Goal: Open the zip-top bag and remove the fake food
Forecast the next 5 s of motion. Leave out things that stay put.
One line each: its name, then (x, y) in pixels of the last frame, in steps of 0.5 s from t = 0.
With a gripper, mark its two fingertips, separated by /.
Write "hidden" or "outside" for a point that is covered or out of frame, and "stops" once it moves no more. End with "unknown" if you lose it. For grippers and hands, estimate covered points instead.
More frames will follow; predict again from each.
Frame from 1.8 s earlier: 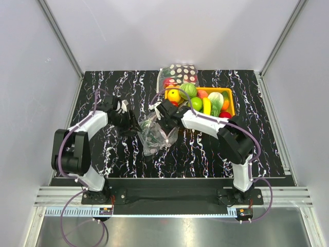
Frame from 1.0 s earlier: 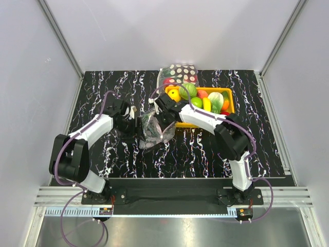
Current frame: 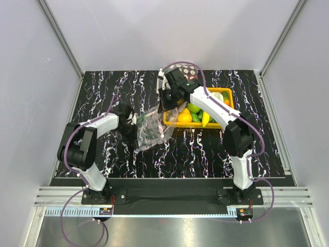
fake green onion: (148, 126) (148, 126) (148, 126) (147, 127) (147, 127) (148, 127) (148, 126) (150, 125) (151, 123) (156, 121) (162, 118)
robot's right gripper: (159, 113)/(159, 113) (165, 118)/(165, 118) (168, 124)/(168, 124) (163, 132)/(163, 132) (158, 134)/(162, 131) (160, 132)/(160, 132) (163, 131)/(163, 131) (163, 115)/(163, 115) (170, 99)/(170, 99) (178, 93)/(178, 93) (192, 90)/(192, 90)

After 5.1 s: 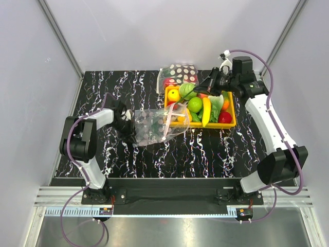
clear dotted zip-top bag: (159, 125) (165, 123) (170, 122) (168, 137) (167, 144) (168, 143) (166, 142) (155, 140) (153, 138) (161, 140) (163, 140)
fake green onion: (163, 117) (170, 117) (175, 117) (171, 130) (169, 135) (169, 134) (167, 131) (158, 128) (155, 127) (161, 130) (162, 131)
robot's left gripper: (136, 143)/(136, 143) (133, 138)/(134, 138) (134, 105)/(146, 103) (167, 92)/(177, 91) (173, 109)/(184, 108) (180, 124)/(180, 124) (178, 127)/(178, 127) (172, 129)/(174, 129) (148, 117)/(158, 116) (147, 109)/(158, 110) (156, 107)/(167, 110)
robot's right gripper: (195, 89)/(195, 89) (200, 91)/(200, 91) (192, 105)/(192, 105) (184, 116)/(184, 116) (183, 117)/(183, 117) (179, 115)/(179, 115) (165, 102)/(165, 102) (163, 97)/(163, 97) (167, 106)/(167, 106) stops

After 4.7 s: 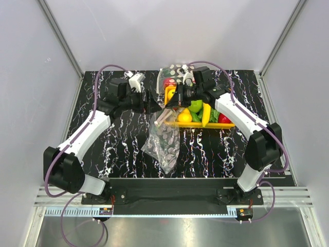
robot's left gripper: (150, 107)/(161, 108) (158, 107)/(169, 110) (167, 112)/(167, 112) (164, 117)/(164, 117) (164, 117)/(164, 117) (164, 117)/(164, 117) (163, 117)/(163, 117) (152, 118)/(152, 118) (144, 113)/(144, 113) (145, 108)/(145, 108) (156, 115)/(161, 117)
robot's right gripper: (166, 107)/(166, 107) (167, 106)/(167, 106) (167, 106)/(167, 106) (173, 102)/(179, 104) (171, 108)/(179, 110) (170, 113)/(176, 114) (171, 117)/(171, 117) (175, 118)/(175, 118) (177, 115)/(177, 115) (178, 117)/(178, 117) (177, 120)/(177, 120)

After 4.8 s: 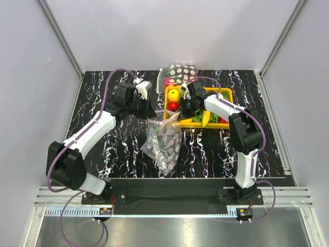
clear dotted zip-top bag: (163, 141) (163, 142) (163, 142) (162, 143) (161, 144) (158, 145) (159, 150) (158, 154) (156, 160) stops
fake green onion: (162, 131) (162, 131) (162, 132) (162, 132) (161, 130) (157, 124) (152, 115) (138, 85) (144, 93) (163, 100) (172, 105)
robot's left gripper: (156, 115)/(156, 115) (164, 110)/(172, 113) (166, 114)/(173, 116) (167, 117)/(175, 120) (169, 118)/(170, 118) (168, 102)/(169, 102) (156, 85)/(157, 85) (132, 58)/(133, 58) (142, 67)/(143, 67) (164, 75)/(165, 75) (173, 81)/(174, 80)
robot's right gripper: (177, 120)/(177, 120) (176, 120)/(176, 120) (175, 120)/(175, 120) (175, 120)/(175, 120) (174, 119)/(174, 119) (171, 121)/(171, 121) (169, 124)/(169, 124) (166, 128)/(167, 128) (171, 115)/(184, 110) (167, 92)/(180, 87) (162, 96)/(171, 94)

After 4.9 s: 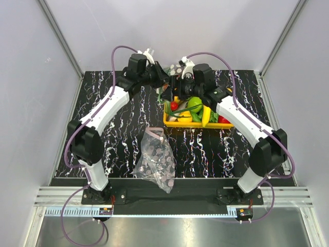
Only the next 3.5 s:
fake green onion: (172, 105) (175, 103) (192, 101) (196, 101) (194, 105) (195, 110) stops
robot's left gripper: (173, 81)/(173, 80) (169, 80)/(178, 74) (139, 81)/(152, 74) (137, 92)/(150, 85) (137, 95)/(150, 88) (137, 96)/(150, 89) (133, 94)/(147, 89) (114, 86)/(131, 80)
robot's right gripper: (161, 96)/(172, 94) (169, 96)/(169, 96) (195, 90)/(195, 90) (203, 92)/(203, 92) (199, 93)/(204, 92) (198, 94)/(205, 93) (191, 90)/(207, 88) (213, 84)/(229, 88)

